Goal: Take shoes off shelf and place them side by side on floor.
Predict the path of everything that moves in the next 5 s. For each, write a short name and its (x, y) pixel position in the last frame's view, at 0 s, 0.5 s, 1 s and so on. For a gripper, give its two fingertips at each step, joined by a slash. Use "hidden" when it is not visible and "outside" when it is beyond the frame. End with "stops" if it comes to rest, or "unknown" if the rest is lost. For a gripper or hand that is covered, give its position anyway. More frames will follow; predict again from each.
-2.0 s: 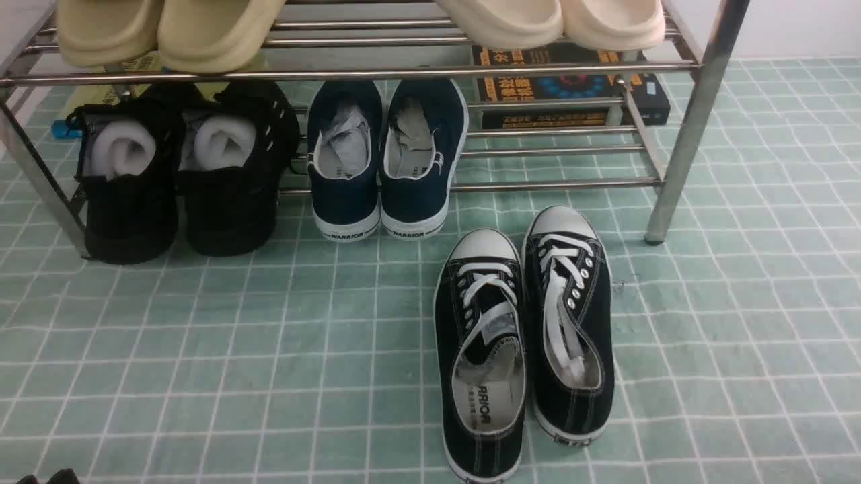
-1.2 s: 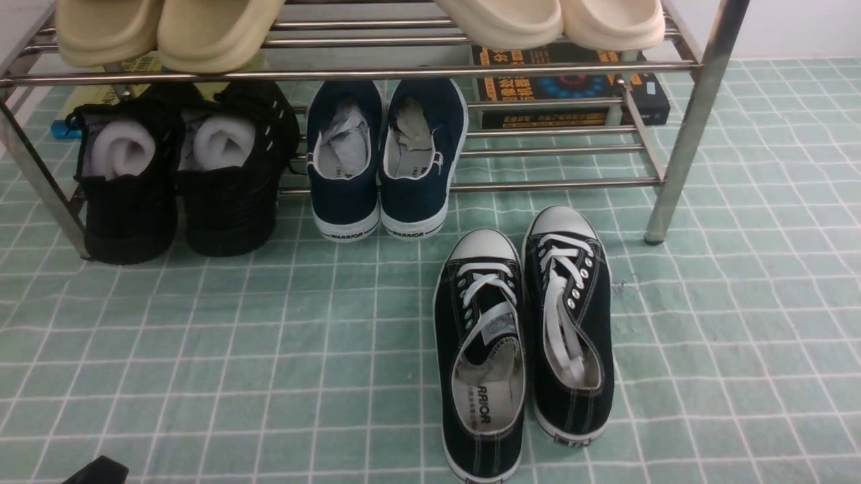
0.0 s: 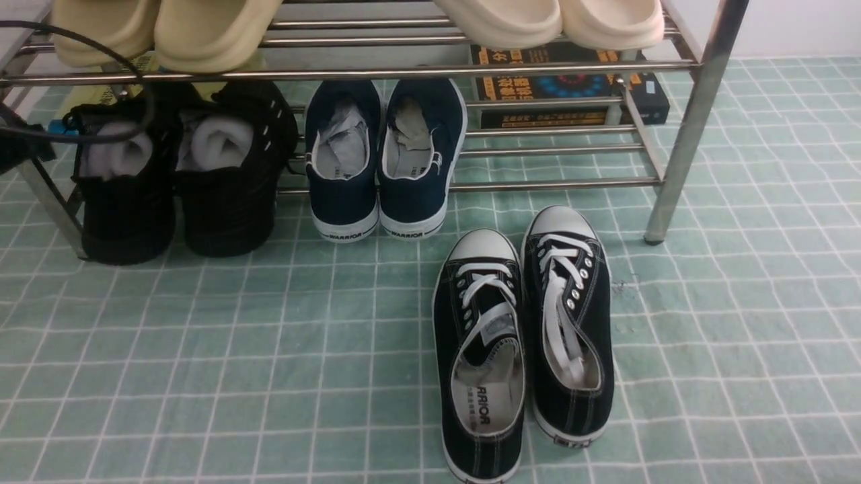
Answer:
black knit sneaker: (134, 173) (134, 173) (134, 173) (114, 177) (93, 180) (72, 236) (84, 366) (110, 377) stops
robot's left gripper: outside (68, 149)/(84, 141) (48, 150)/(95, 136) (74, 185)/(116, 172) (94, 180)/(94, 180) outside (24, 359)/(25, 359) (58, 388)/(60, 387) (51, 390)/(72, 380) (54, 256)/(92, 236) (143, 223)/(188, 206)

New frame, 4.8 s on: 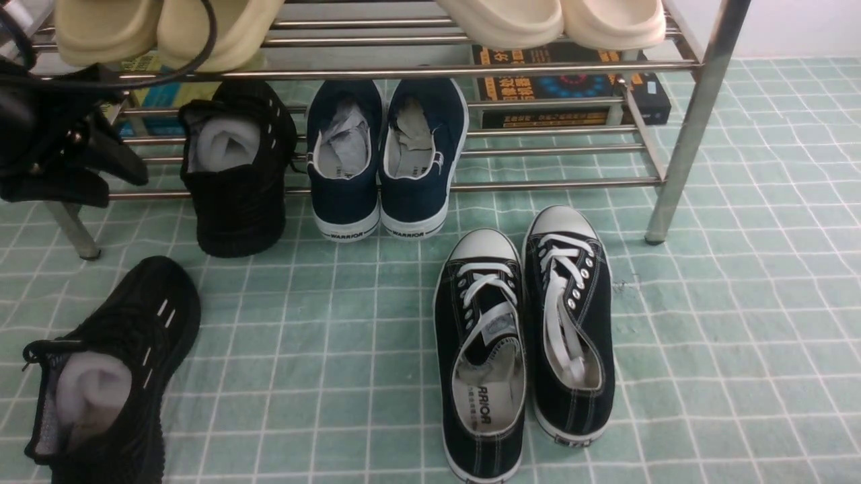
black knit sneaker: (241, 168) (241, 168) (242, 170) (242, 171) (228, 201) (219, 234) (231, 280) (242, 327) (245, 354) (248, 374) (248, 374)
robot's left gripper: (108, 195)/(143, 175) (148, 180)/(201, 163) (168, 193)/(215, 173) (189, 210)/(221, 195) (170, 214)/(173, 214) (160, 265)/(163, 264) (179, 367)/(182, 367) (188, 375)/(191, 374) (183, 375)/(195, 372) (141, 346)/(177, 343) (92, 397)/(92, 397)

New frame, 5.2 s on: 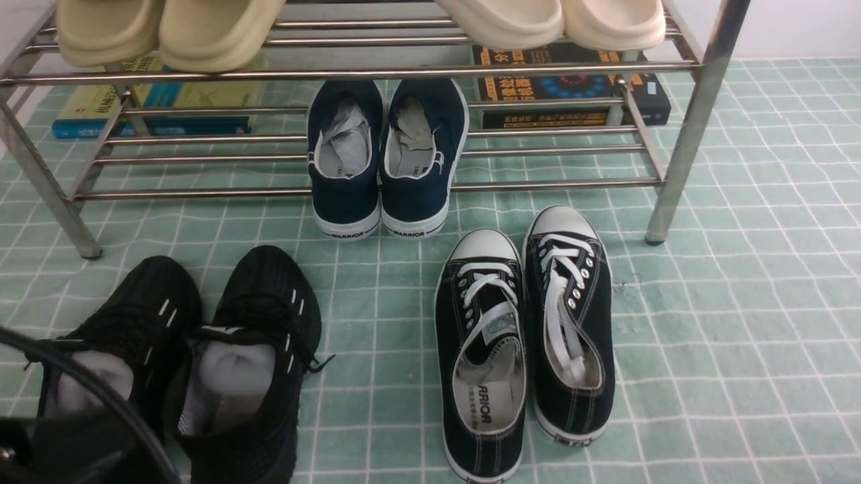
robot's left gripper: (130, 421)/(130, 421) (112, 465)/(114, 465) (106, 461)/(109, 461) (52, 440)/(58, 440) outside outside stops

